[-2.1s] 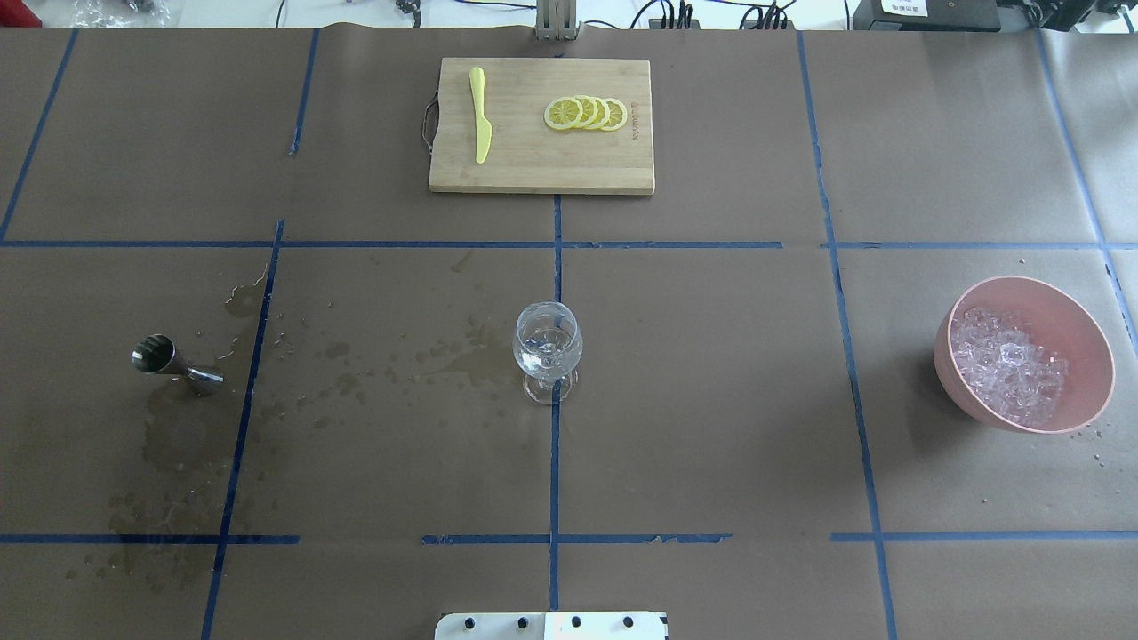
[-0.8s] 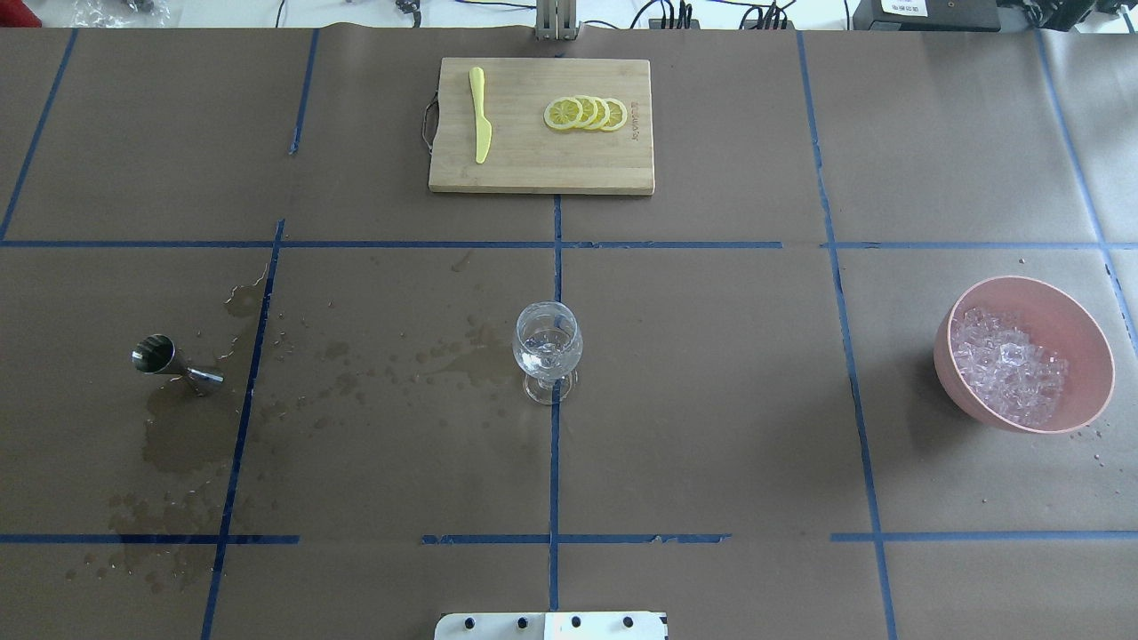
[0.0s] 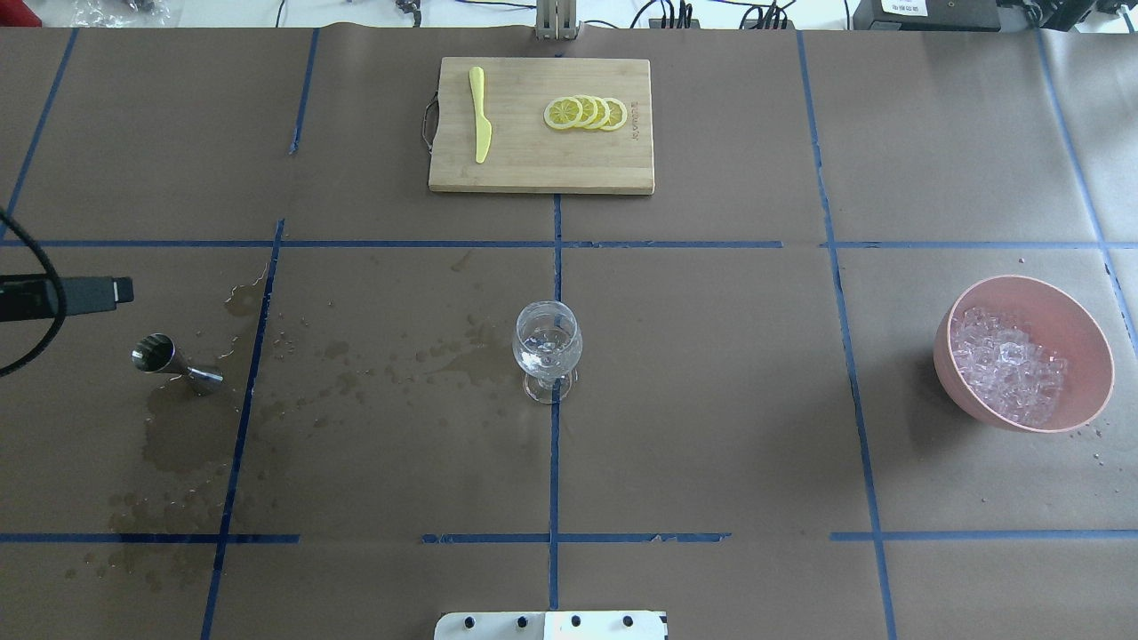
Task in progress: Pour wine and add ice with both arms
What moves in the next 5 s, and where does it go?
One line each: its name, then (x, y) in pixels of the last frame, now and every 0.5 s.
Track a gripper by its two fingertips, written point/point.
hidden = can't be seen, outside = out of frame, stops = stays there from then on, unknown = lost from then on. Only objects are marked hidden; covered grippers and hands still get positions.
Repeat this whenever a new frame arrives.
steel jigger: (174, 363) (174, 363) (174, 363) (174, 363) (174, 363) (174, 363) (174, 363) (172, 356) (168, 347) (163, 330) (155, 285)
robot's left gripper: (49, 290)/(133, 290) (58, 385)/(140, 375) (88, 413)/(167, 401) (128, 394)/(203, 384) (153, 381)/(224, 371) (155, 368)/(223, 359) (156, 363)/(215, 354) (171, 359)/(206, 353) (181, 351)/(196, 348) (176, 326)/(192, 323) (166, 282)/(184, 280)
robot's right gripper: outside outside outside outside outside outside outside outside outside outside (1098, 210)/outside

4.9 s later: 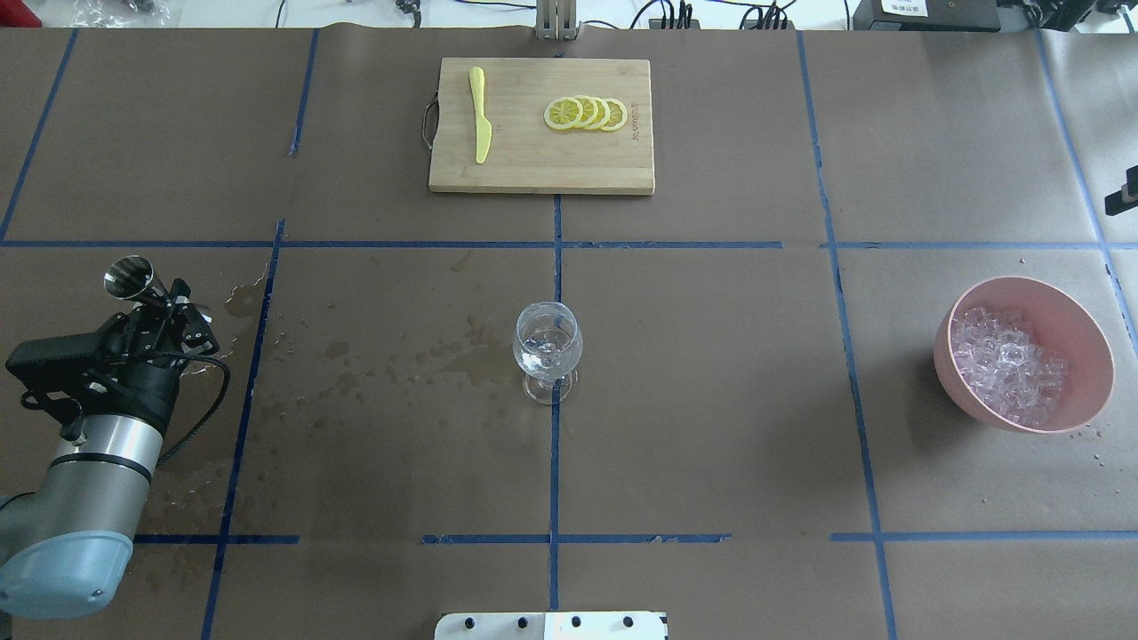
steel jigger: (153, 292) (171, 240) (212, 198) (295, 212) (387, 238) (462, 267) (476, 277) (483, 280) (480, 283) (473, 279) (467, 274)
robot's left gripper: (167, 288)/(185, 286) (187, 236)/(206, 234) (234, 195)/(254, 196) (299, 187)/(320, 191) (404, 230)/(424, 237) (455, 265)/(472, 275) (471, 259)/(485, 272) (469, 260)/(480, 274) (471, 258)/(479, 272) (469, 252)/(475, 267) (462, 241)/(465, 255)
robot's right gripper: (1111, 208)/outside (1010, 231)/(1079, 246) (970, 266)/(1038, 281) (955, 292)/(1023, 308) (950, 294)/(1018, 310) stops

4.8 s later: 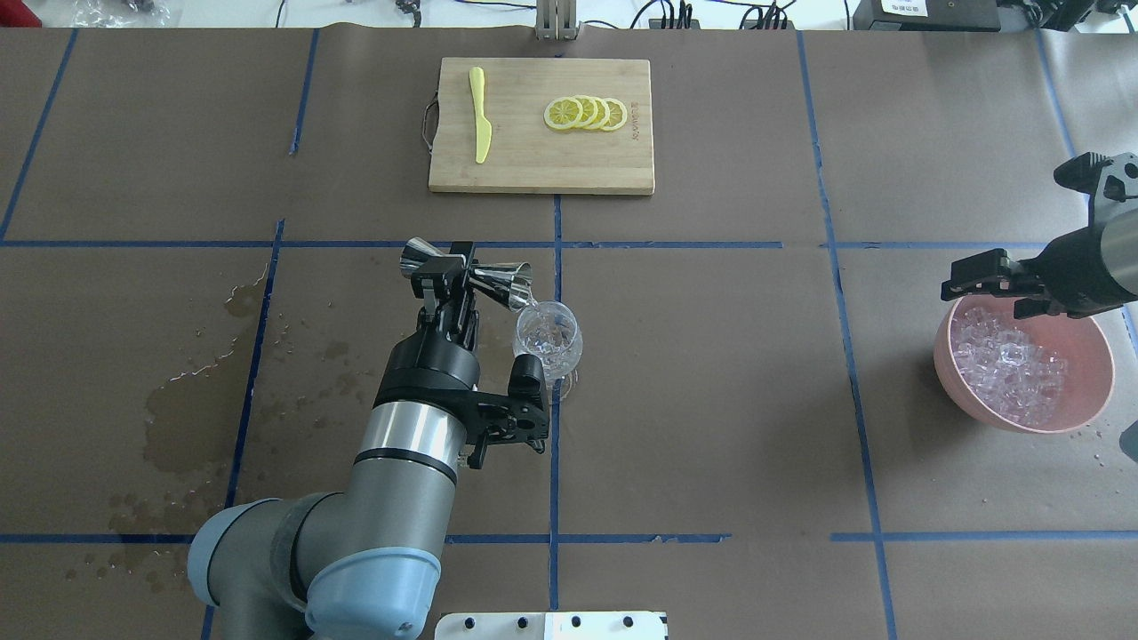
steel jigger: (469, 276) (464, 271) (460, 266) (475, 273) (484, 279) (455, 265) (422, 265) (361, 278) (298, 292) (216, 303) (183, 306)
robot's left gripper: (466, 246)/(469, 260) (458, 236)/(459, 250) (459, 237)/(462, 250) (469, 252)/(478, 264) (469, 256)/(486, 266) (451, 248)/(471, 255) (425, 250)/(445, 256) (364, 263)/(383, 270) (309, 281)/(328, 289) (232, 295)/(251, 302) (201, 296)/(220, 303)
robot's right gripper: (944, 293)/(1011, 310) (943, 293)/(1011, 310) (944, 293)/(1011, 310) (944, 293)/(1012, 309) (945, 292)/(1013, 308) (945, 291)/(1012, 308) (943, 293)/(1011, 309) (944, 294)/(1012, 310) (955, 296)/(1024, 312) (991, 326)/(1061, 339) (987, 357)/(1056, 367)

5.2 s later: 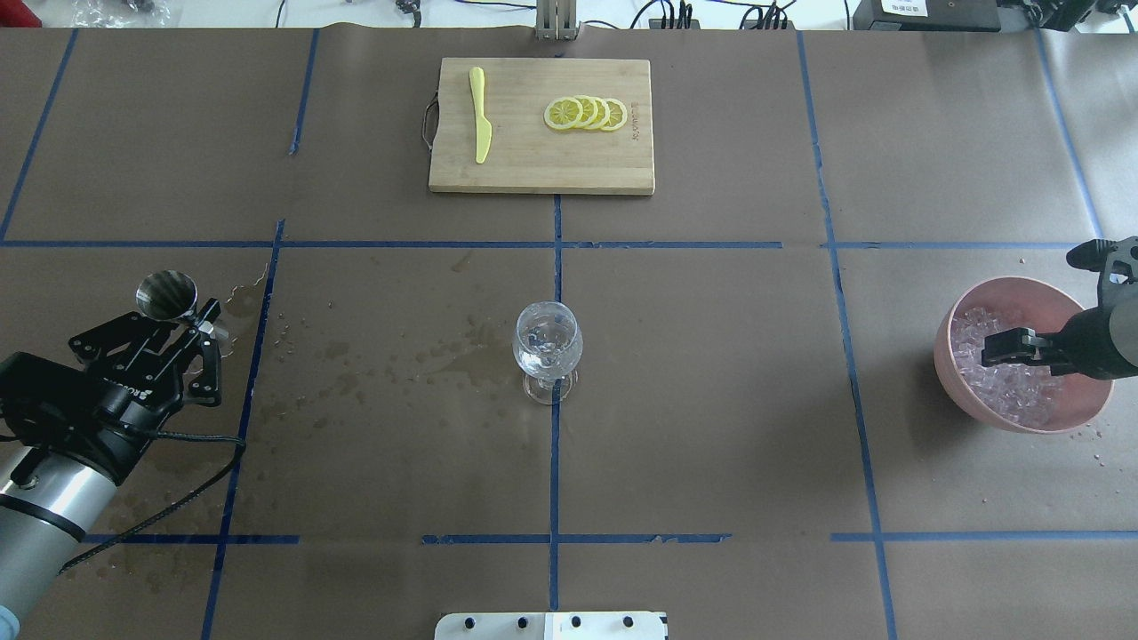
steel jigger: (180, 306) (178, 304) (178, 304) (179, 305) (180, 307) (176, 312) (166, 325) (155, 332) (171, 338) (198, 345) (204, 346)
clear ice cube: (998, 363) (998, 363) (998, 363) (1000, 361) (1008, 351) (1011, 332) (998, 305) (970, 275) (933, 250) (923, 243) (918, 241)
robot's left gripper: (199, 296)/(218, 303) (197, 295)/(216, 301) (197, 295)/(216, 302) (198, 297)/(216, 303) (198, 298)/(217, 304) (199, 302)/(218, 308) (189, 321)/(206, 325) (174, 327)/(190, 329) (187, 331)/(203, 333) (218, 339)/(233, 341) (222, 341)/(237, 343)
robot's right gripper: (984, 358)/(1051, 367) (980, 356)/(1028, 362) (984, 354)/(1025, 359) (989, 353)/(1025, 357) (999, 349)/(1019, 351) (1008, 322)/(1029, 325) (1000, 295)/(1020, 298) (962, 263)/(981, 268) (922, 235)/(940, 242) (914, 230)/(932, 237) (912, 228)/(929, 235)

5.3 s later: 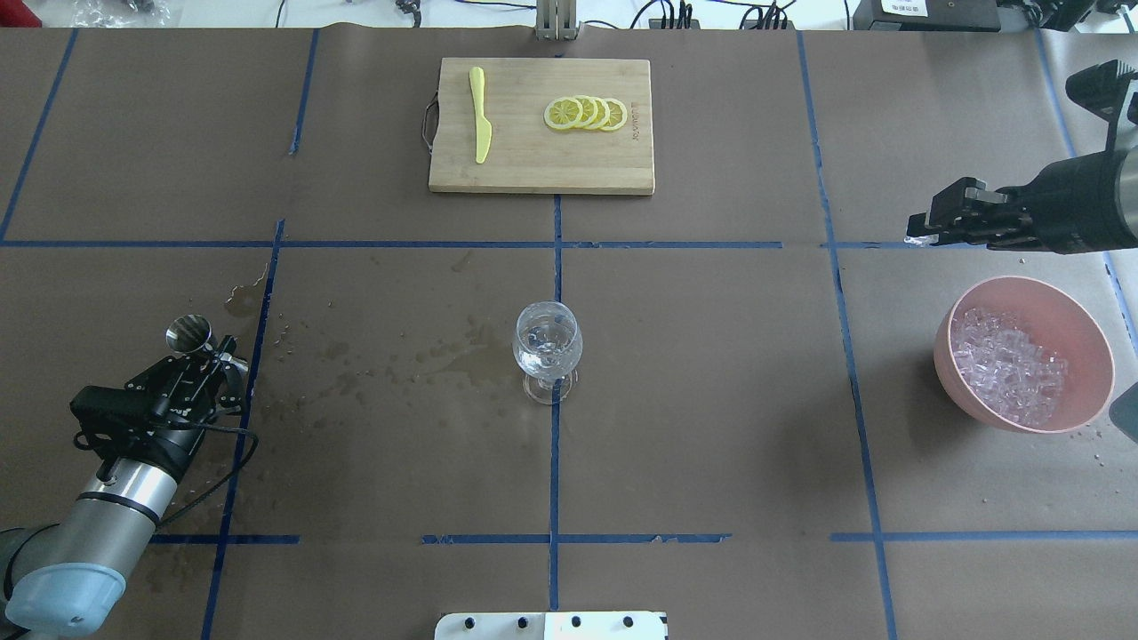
clear ice cube: (916, 240) (916, 240) (916, 240) (916, 240) (916, 240) (916, 240) (916, 241) (917, 242) (908, 247) (855, 239) (770, 249)
robot's left gripper: (219, 339)/(234, 341) (217, 338)/(233, 340) (219, 341)/(234, 343) (219, 341)/(234, 343) (211, 338)/(239, 342) (203, 334)/(240, 340) (174, 334)/(242, 343) (183, 345)/(248, 357) (168, 366)/(232, 380) (171, 396)/(231, 414) (113, 384)/(181, 399)
robot's right gripper: (909, 227)/(927, 234) (909, 227)/(927, 234) (909, 227)/(927, 234) (909, 227)/(927, 234) (909, 228)/(927, 235) (909, 228)/(927, 235) (908, 229)/(926, 236) (909, 229)/(927, 236) (903, 235)/(921, 242) (843, 227)/(861, 236) (762, 224)/(782, 233)

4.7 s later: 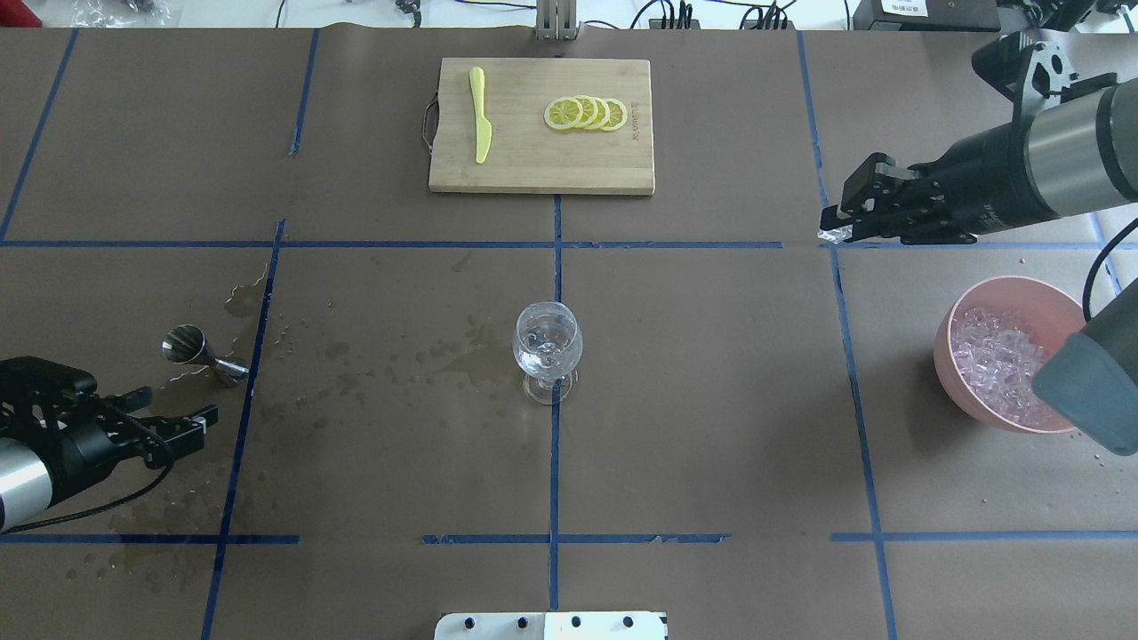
clear ice cube: (834, 235) (740, 256) (647, 276) (593, 296) (575, 315) (557, 334) (548, 344) stops
robot's left gripper: (154, 394)/(215, 411) (91, 374)/(161, 391) outside/(57, 338) outside/(6, 304) outside/(6, 299) outside/(8, 295) outside/(9, 294) outside/(0, 285) outside outside outside
robot's right gripper: (819, 221)/(837, 231) (730, 231)/(751, 241) (625, 264)/(647, 272) (570, 285)/(593, 293) (553, 310)/(576, 317) (547, 313)/(572, 321) (526, 296)/(602, 322) (614, 242)/(695, 266) (749, 213)/(835, 214) (930, 178)/(1017, 166) (1094, 190)/outside

